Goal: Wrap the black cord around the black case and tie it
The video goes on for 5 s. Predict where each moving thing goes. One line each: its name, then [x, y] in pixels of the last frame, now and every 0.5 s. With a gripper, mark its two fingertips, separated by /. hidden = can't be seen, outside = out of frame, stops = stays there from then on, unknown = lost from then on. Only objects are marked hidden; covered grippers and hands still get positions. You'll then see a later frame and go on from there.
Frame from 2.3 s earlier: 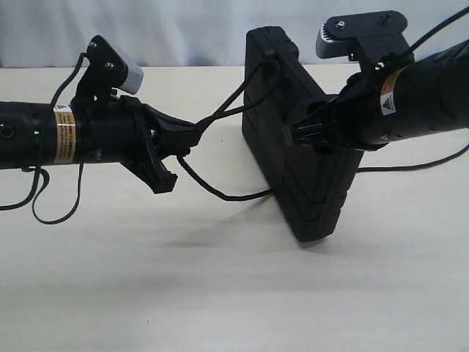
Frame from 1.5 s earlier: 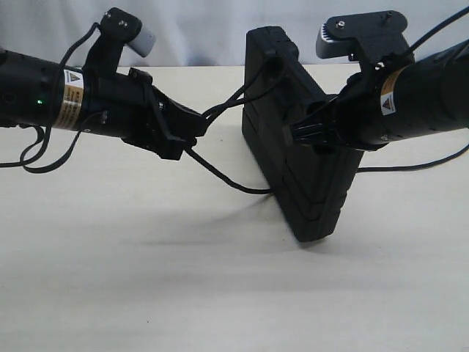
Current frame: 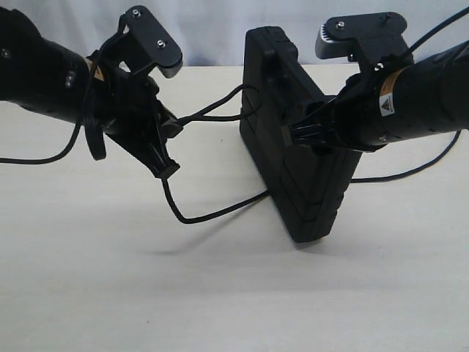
black cord: [284, 163] [288, 165] [293, 165] [301, 157] [318, 155] stops
robot's left gripper: [174, 130]/[176, 132] [197, 127]/[198, 129] [200, 136]/[202, 138] [229, 117]/[230, 119] [268, 103]/[270, 105] [270, 98]/[271, 100] stops
robot's right gripper: [295, 136]/[338, 127] [295, 137]/[338, 126] [295, 137]/[337, 125] [295, 139]/[337, 125] [294, 143]/[335, 127] [295, 144]/[335, 127] [294, 146]/[334, 130] [294, 148]/[339, 134] [292, 145]/[337, 132] [274, 147]/[343, 129] [272, 145]/[345, 126]

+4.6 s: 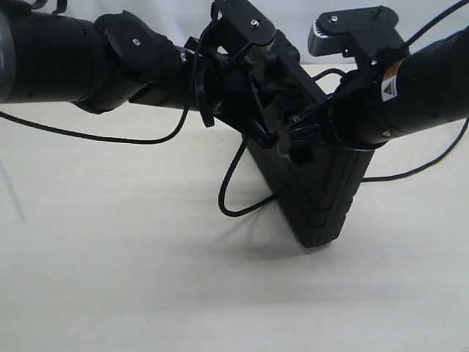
black plastic case: [303, 141] [303, 141] [304, 142] [304, 142] [304, 142] [319, 140] [318, 140] [315, 140] [318, 140] [306, 141] [301, 142]
black cord: [320, 154] [320, 154] [320, 154] [322, 153] [322, 153] [327, 150] [329, 150] [328, 150] [328, 150] [327, 151] [323, 153]
robot's left gripper: [269, 96]/[271, 98] [269, 96]/[271, 98] [269, 96]/[271, 98] [272, 95]/[274, 97] [274, 93]/[275, 95] [287, 84]/[289, 86] [288, 83]/[289, 85] [289, 86]/[291, 88] [289, 87]/[291, 90] [290, 88]/[291, 90] [277, 102]/[278, 104]
robot's right gripper: [272, 146]/[344, 128] [274, 140]/[347, 122] [309, 75]/[389, 69] [349, 65]/[414, 79] [333, 73]/[390, 87] [343, 78]/[380, 88] [323, 94]/[353, 106] [318, 84]/[347, 95] [339, 91]/[371, 100] [314, 89]/[341, 101] [299, 99]/[326, 110]

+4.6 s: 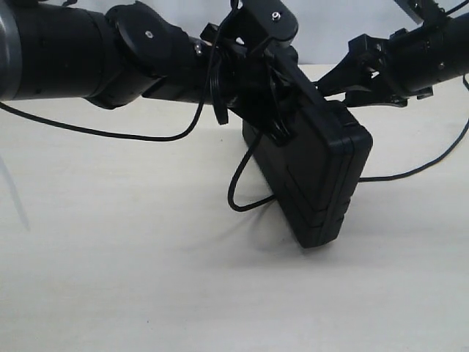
black plastic case: [303, 141] [300, 142] [297, 143] [297, 143] [298, 143] [286, 145] [276, 146] [259, 154] [236, 166] [245, 173] [239, 177]
black cord: [327, 151] [322, 154] [317, 156] [314, 156] [313, 155] [306, 157] [298, 160] [293, 162] [288, 164] [291, 166] [290, 168]
robot's left gripper: [290, 90]/[292, 92] [277, 103]/[278, 105] [276, 105]/[278, 107] [270, 97]/[286, 120] [268, 73]/[294, 112] [218, 100]/[243, 131] [215, 142]/[235, 172] [202, 137]/[218, 160] [171, 146]/[185, 165] [184, 156]/[199, 175] [167, 157]/[190, 187]
robot's right gripper: [313, 92]/[340, 104] [293, 101]/[321, 110] [306, 106]/[310, 107] [313, 90]/[316, 91] [315, 92]/[317, 93] [295, 99]/[298, 100] [288, 103]/[291, 103] [268, 107]/[271, 108] [282, 114]/[285, 114] [285, 112]/[288, 113] [285, 117]/[288, 117]

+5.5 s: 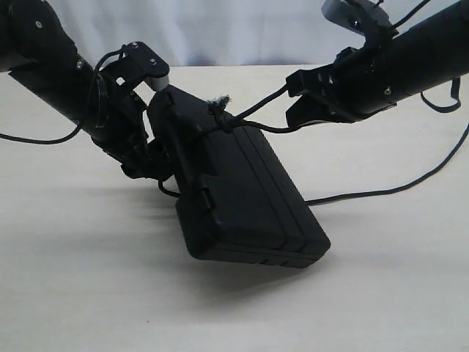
black plastic case: [233, 181] [218, 193] stops
black cord: [289, 169] [297, 174] [296, 170] [296, 168] [295, 164] stops
robot's left gripper: [148, 143]/[172, 175] [129, 135]/[159, 161] [142, 114]/[171, 140] [195, 121]/[212, 156] [229, 132]/[240, 155] [233, 139]/[236, 146] stops
robot's right gripper: [285, 119]/[288, 119] [291, 135]/[294, 136] [279, 123]/[282, 124] [271, 110]/[274, 110] [267, 103]/[269, 103] [249, 102]/[287, 108] [311, 99]/[377, 90] [423, 82]/outside [464, 110]/outside [468, 137]/outside [459, 134]/outside

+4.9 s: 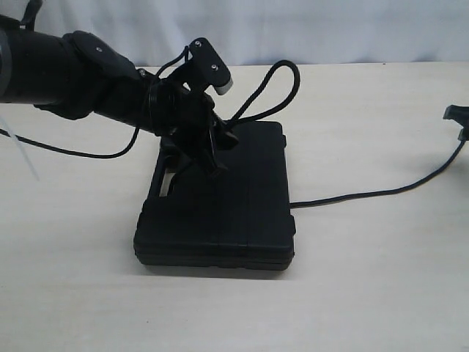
black cord: [295, 161] [295, 162] [295, 162] [296, 163] [296, 163] [297, 164] [297, 165] [296, 166] [283, 167] [278, 164] [279, 162]
robot's right gripper: [461, 135]/outside [462, 137]/outside [461, 140]/outside [465, 129]/[468, 129] [466, 125]/outside outside [405, 114]/[406, 113] [387, 131]/[388, 129] [322, 148]/[322, 146] [298, 143]/[298, 141] [302, 117]/[302, 114]

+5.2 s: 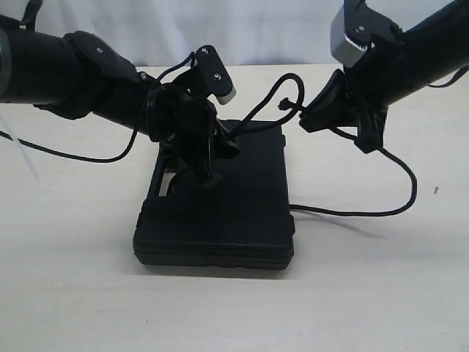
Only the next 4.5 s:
robot's left gripper: [234, 144]/[237, 152] [237, 151]/[240, 159] [239, 152]/[241, 160] [240, 140]/[255, 174] [240, 85]/[259, 126] [258, 70]/[277, 114] [276, 88]/[287, 114] [270, 75]/[282, 99] [288, 92]/[288, 93] [283, 98]/[283, 98]
robot's right gripper: [300, 126]/[300, 123] [285, 118]/[285, 115] [285, 118]/[285, 115] [285, 118]/[285, 115] [285, 118]/[285, 115] [285, 118]/[285, 115] [285, 118]/[285, 115] [285, 118]/[285, 115] [285, 118]/[285, 115] [292, 130]/[298, 114]

